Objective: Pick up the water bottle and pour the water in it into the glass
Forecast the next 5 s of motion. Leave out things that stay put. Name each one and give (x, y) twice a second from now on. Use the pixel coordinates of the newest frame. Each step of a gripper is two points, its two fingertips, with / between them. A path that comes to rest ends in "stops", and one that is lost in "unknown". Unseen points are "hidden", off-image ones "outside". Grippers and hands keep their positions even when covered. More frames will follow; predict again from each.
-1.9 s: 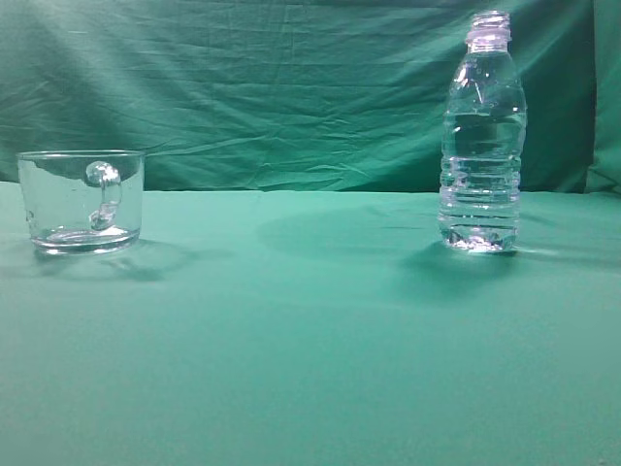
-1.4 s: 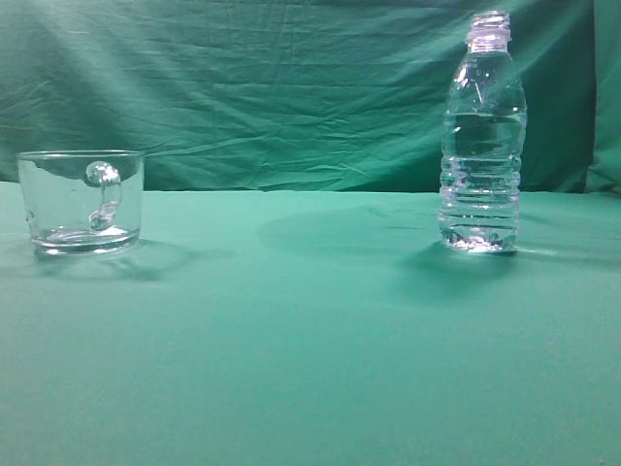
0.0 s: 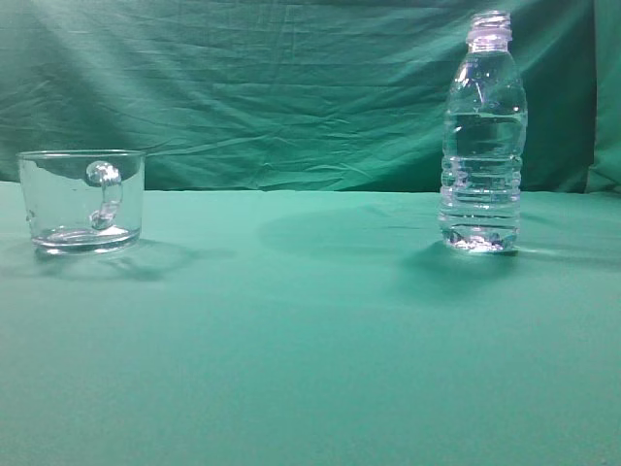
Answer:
clear plastic water bottle: (483, 136) (483, 136) (483, 136) (483, 136) (483, 136) (483, 136) (483, 136) (478, 127) (471, 113) (442, 83) (366, 37)
robot's right gripper: outside outside outside (584, 12)/outside (505, 83)/(579, 89) (461, 127)/(531, 134) (439, 155)/(504, 160) (455, 164)/(484, 165) (442, 161)/(471, 163) (417, 110)/(443, 107) (349, 64)/(370, 55)

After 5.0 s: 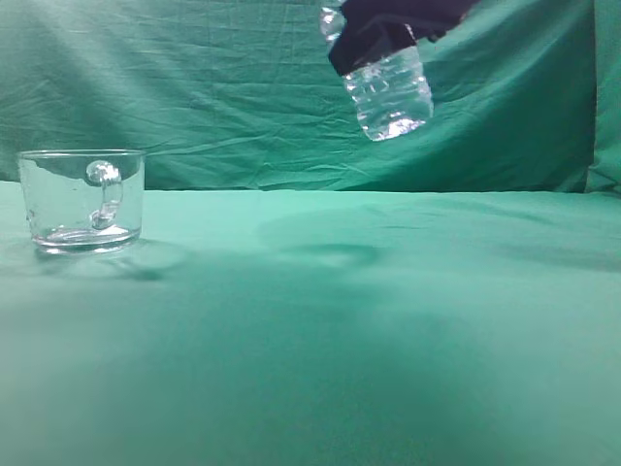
clear plastic water bottle: (366, 37) (272, 44) (208, 89) (193, 112) (185, 116) (179, 111) (174, 120) (173, 114) (173, 109) (174, 111) (176, 123)
robot's right gripper: (349, 64)/(370, 55) (258, 69)/(278, 57) (207, 119)/(219, 100) (197, 147)/(205, 124) (196, 152)/(198, 127) (187, 145)/(189, 120) (184, 153)/(181, 127) (192, 157)/(186, 130) (187, 138)/(181, 111) (190, 139)/(182, 112) (192, 160)/(182, 133)

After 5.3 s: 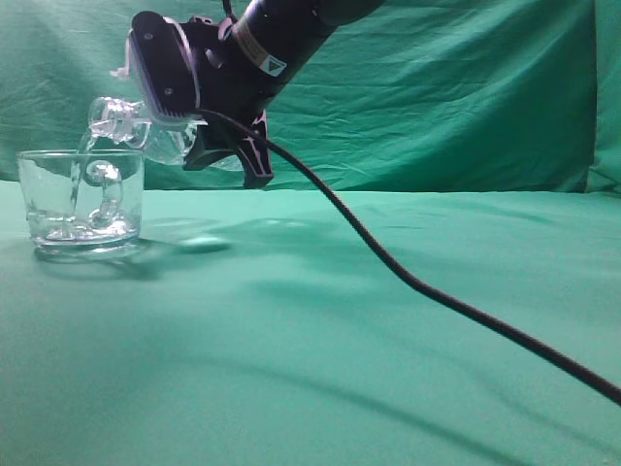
clear plastic water bottle: (177, 135) (180, 137) (182, 138) (181, 137) (184, 110) (235, 33) (335, 0) (448, 0) (528, 0) (555, 0) (541, 27)
robot's right gripper: (193, 163)/(184, 137) (198, 163)/(187, 137) (201, 164)/(191, 138) (199, 164)/(190, 138) (186, 145)/(195, 124) (224, 16)/(248, 13) outside outside outside outside (548, 3)/(577, 3)

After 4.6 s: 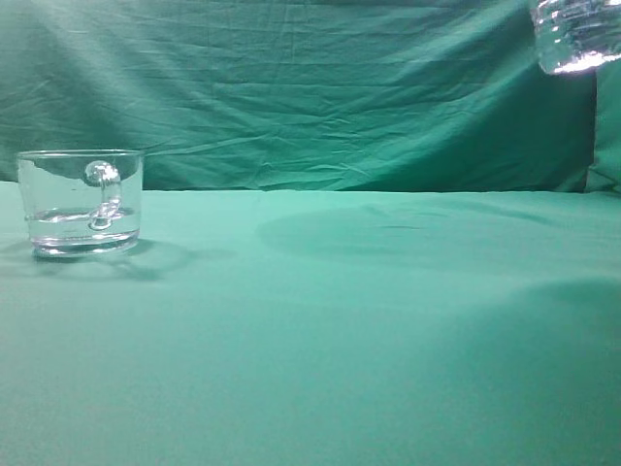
clear plastic water bottle: (556, 0) (535, 37) (508, 87) (490, 128) (492, 134) stops
robot's right gripper: outside (529, 35)/(558, 36) (465, 111)/(489, 110) (459, 158)/(491, 155) (451, 151)/(502, 148) (481, 107)/(534, 105) (542, 42)/(589, 48) outside outside stops

